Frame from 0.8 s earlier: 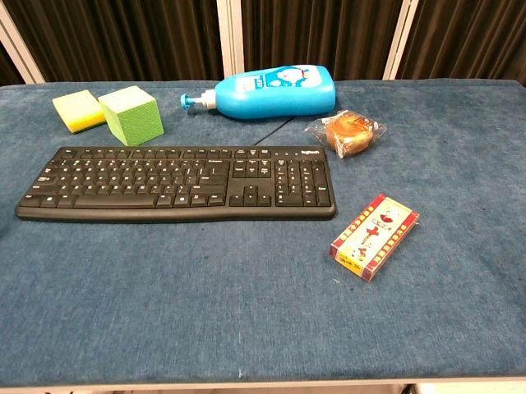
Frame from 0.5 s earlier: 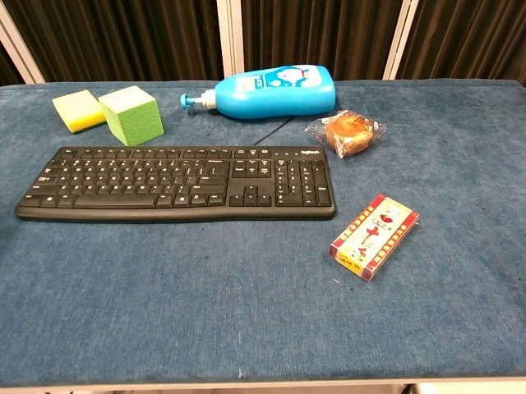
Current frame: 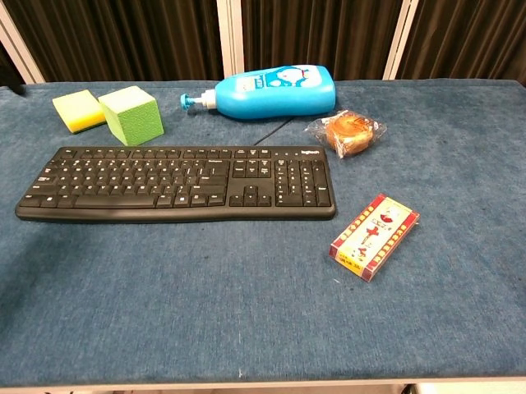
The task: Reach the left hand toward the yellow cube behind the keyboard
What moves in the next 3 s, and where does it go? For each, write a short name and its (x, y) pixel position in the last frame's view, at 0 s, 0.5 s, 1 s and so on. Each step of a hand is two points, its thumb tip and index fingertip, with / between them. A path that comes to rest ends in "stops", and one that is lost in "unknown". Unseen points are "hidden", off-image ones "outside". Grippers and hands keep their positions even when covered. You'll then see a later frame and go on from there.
left robot hand: (0, 123)/(24, 93) (85, 168)/(127, 154) (108, 185)/(142, 173) (108, 192)/(142, 181) (93, 156)/(127, 135) outside outside

